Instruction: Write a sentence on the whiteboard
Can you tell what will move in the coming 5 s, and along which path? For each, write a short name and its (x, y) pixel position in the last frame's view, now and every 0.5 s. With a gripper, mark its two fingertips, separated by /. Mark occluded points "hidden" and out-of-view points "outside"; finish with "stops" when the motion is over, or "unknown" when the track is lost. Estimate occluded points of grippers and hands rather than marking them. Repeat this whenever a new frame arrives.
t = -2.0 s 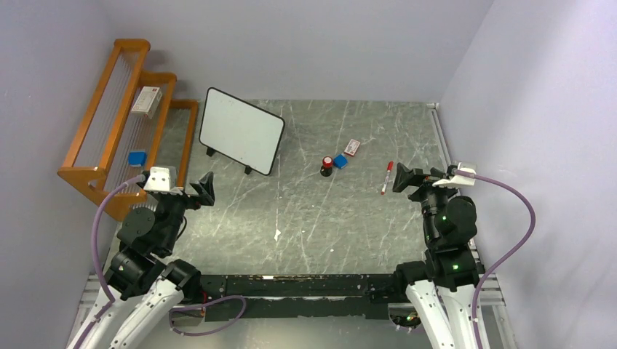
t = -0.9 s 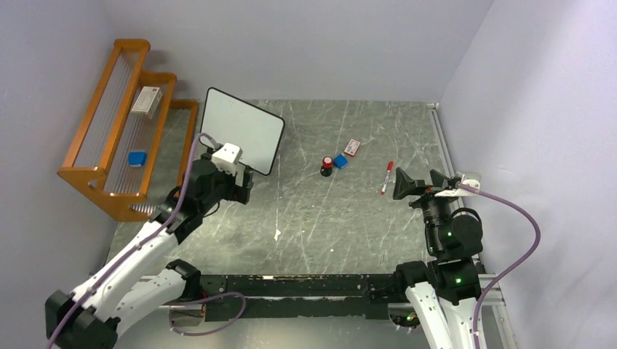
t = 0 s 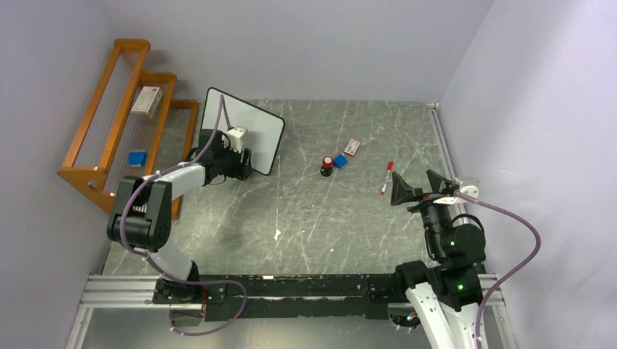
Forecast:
black-framed whiteboard: (242, 131) (242, 131) (241, 131) (257, 147) (274, 162) (290, 178) (292, 177) stops
robot's left gripper: (239, 166)/(253, 172) (245, 168)/(251, 171) (251, 169)/(254, 170) (266, 187)/(269, 188) (282, 211)/(285, 212) (309, 212)/(316, 213) (294, 203)/(311, 204) (253, 208)/(268, 207) (263, 210)/(268, 210) (273, 221)/(277, 220) (270, 223)/(284, 222)

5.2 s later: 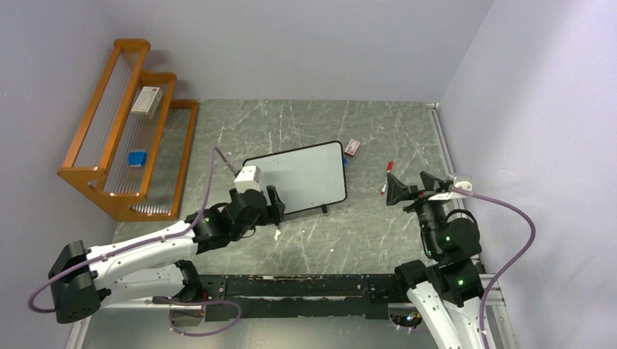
white marker pen: (387, 180) (387, 180) (387, 180) (387, 180) (387, 180) (387, 177) (374, 169) (344, 178) (308, 197) (297, 197) (297, 196)
red marker cap: (390, 166) hidden hidden hidden hidden hidden (362, 147) (335, 157) (292, 177) (280, 181) (274, 181)
robot's left gripper: (261, 206)/(284, 205) (230, 165)/(257, 167) (211, 155)/(240, 161) (215, 159)/(244, 167) (214, 159)/(243, 168) (218, 159)/(245, 169) (224, 150)/(252, 161) (246, 158)/(268, 167) (265, 165)/(282, 170) (278, 176)/(284, 177) (280, 176)/(281, 176)
robot's right gripper: (389, 172)/(421, 170) (377, 165)/(407, 170) (375, 174)/(401, 180) (383, 172)/(397, 177) (384, 175)/(389, 176) (388, 176)/(388, 176) (380, 155)/(381, 155) (341, 169)/(341, 169) (301, 189)/(302, 189) (288, 191)/(288, 190) (285, 194)/(290, 187)

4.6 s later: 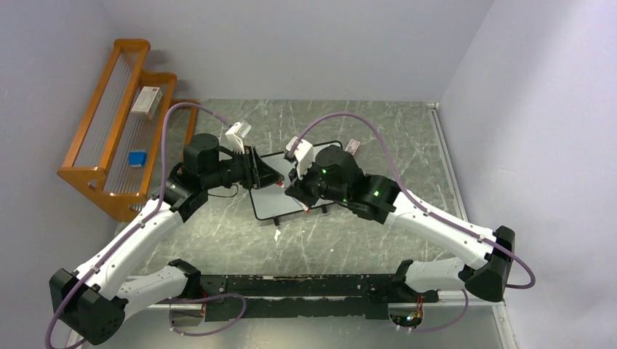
white marker pen: (295, 198) (297, 195) (296, 190) (296, 185) (296, 184) (296, 184) (296, 185) (296, 185) (297, 186) (300, 188) (304, 190)
red marker cap: (278, 182) (274, 181) (268, 179) (266, 177) (266, 176) (266, 176) (265, 177) (265, 177) (262, 176) (256, 171) (251, 166)
robot's left gripper: (280, 176)/(283, 177) (278, 175)/(279, 175) (270, 172)/(271, 171) (269, 169)/(269, 168) (270, 169)/(270, 168) (269, 169)/(269, 169) (268, 170)/(268, 170) (267, 170)/(267, 170) (267, 170)/(267, 170) (266, 172)/(266, 171) (253, 158)/(253, 158)
robot's right gripper: (287, 190)/(287, 189) (285, 195)/(293, 185) (288, 189)/(303, 177) (283, 186)/(291, 179) (283, 185)/(287, 181) (282, 186)/(285, 183) (283, 186)/(285, 184) (283, 185)/(285, 183) (284, 185)/(284, 184) (286, 186)/(286, 186) (301, 189)/(301, 188)

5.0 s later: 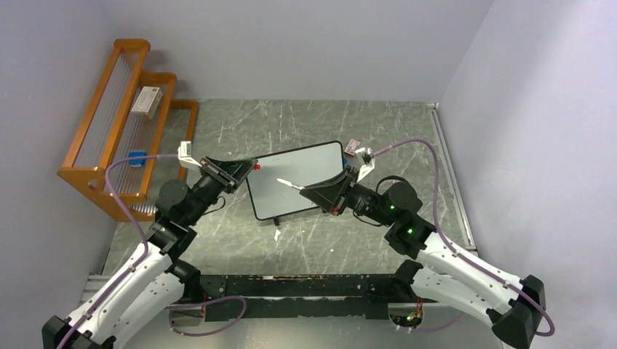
white marker pen: (305, 190) (324, 184) (346, 177) (359, 174) (363, 173) (365, 171) (365, 170) (360, 168) (354, 170) (347, 171) (338, 174)
red marker cap: (253, 167) (267, 192) (285, 225) hidden hidden hidden (302, 247) stops
robot's left gripper: (254, 159)/(254, 158) (270, 189)/(271, 189) (292, 228)/(294, 229) (300, 242)/(302, 243) (299, 241)/(304, 248) (299, 211)/(317, 231) (272, 158)/(293, 174) (246, 137)/(261, 148) (258, 153)/(266, 161) (264, 163)/(265, 164) (265, 170)/(265, 170)
robot's right gripper: (302, 189)/(303, 188) (319, 181)/(321, 180) (345, 172)/(347, 171) (358, 171)/(360, 170) (360, 171)/(363, 170) (362, 168)/(365, 167) (363, 166)/(365, 166) (356, 165)/(359, 164) (349, 166)/(352, 165) (342, 168)/(344, 167) (333, 171)/(335, 170)

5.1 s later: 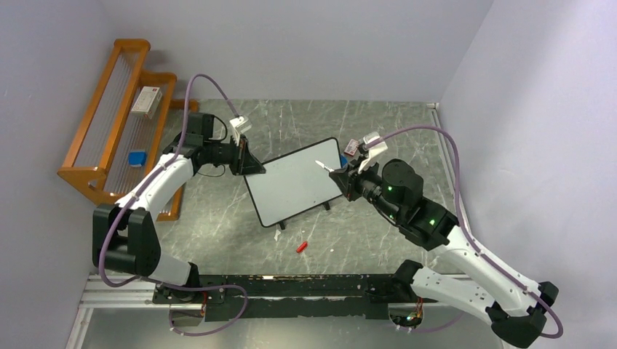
white marker pen: (336, 174) (314, 189) (288, 197) (277, 197) (271, 195) (267, 193) (265, 192) (263, 192) (262, 192) (261, 194) (259, 202)
robot's right gripper: (331, 172)/(333, 171) (309, 184)/(311, 183) (281, 200)/(283, 198) (275, 195)/(277, 194) (269, 194)/(271, 192) (264, 189)/(266, 188) (264, 191)/(266, 189) (263, 192)/(265, 190) (263, 192)/(265, 190) (263, 196)/(265, 194) (262, 206)/(264, 204)

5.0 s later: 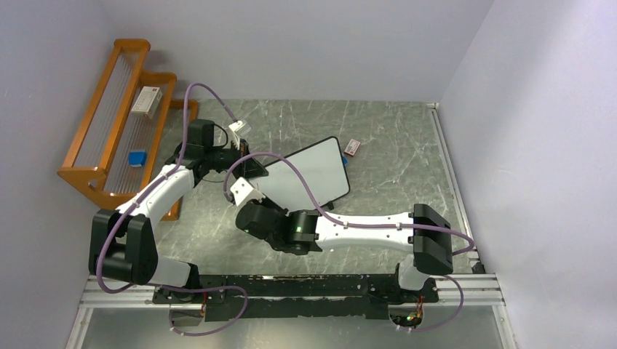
white marker pen: (259, 202) (260, 198) (261, 194) (261, 192) (260, 192) (261, 192) (264, 191) (266, 192) stops
robot's right gripper: (262, 206)/(264, 204) (263, 197)/(265, 195) (263, 192)/(265, 190) (263, 191)/(265, 189) (262, 192)/(264, 190) (262, 191)/(264, 189) (267, 190)/(269, 189) (270, 192)/(272, 190) stops

